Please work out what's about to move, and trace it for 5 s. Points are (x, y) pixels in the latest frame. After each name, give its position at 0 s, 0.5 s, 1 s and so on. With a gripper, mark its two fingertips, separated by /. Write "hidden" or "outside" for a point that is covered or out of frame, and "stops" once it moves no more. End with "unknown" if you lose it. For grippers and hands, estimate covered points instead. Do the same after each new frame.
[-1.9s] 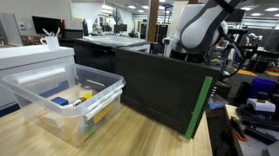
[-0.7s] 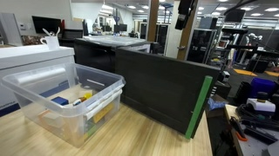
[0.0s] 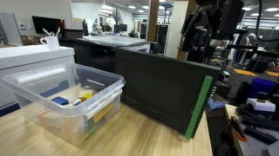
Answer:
black microwave door with green handle: (163, 88) (162, 87) (161, 82) (153, 76) (147, 71) (144, 70) (150, 73) (159, 78) (160, 79) (157, 77) (153, 73)
black robot gripper: (184, 51)/(207, 58) (190, 66)/(215, 77) (189, 69)/(198, 68) (179, 56)/(183, 55) (166, 46)/(168, 47) (154, 46)/(156, 47) (159, 47)/(161, 48) (172, 44)/(174, 45) (219, 60)/(222, 61) (193, 68)/(197, 69) (167, 67)/(170, 68)

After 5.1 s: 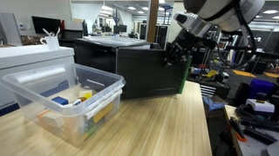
black microwave door with green handle: (152, 73) (142, 69) (137, 67) stops
black robot gripper: (164, 65)/(167, 66) (156, 56)/(158, 57) (157, 57)/(159, 57) (170, 65)/(171, 65) (172, 60)/(173, 60) (169, 51)/(170, 52) (167, 53)/(168, 54) (173, 60)/(175, 61) (184, 55)/(186, 55) (199, 46)/(201, 46) (211, 44)/(213, 44)

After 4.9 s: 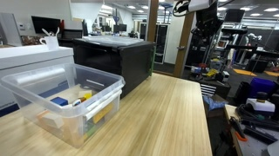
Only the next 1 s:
black robot gripper: (208, 45)/(211, 45) (228, 40)/(231, 40) (220, 41)/(223, 40)

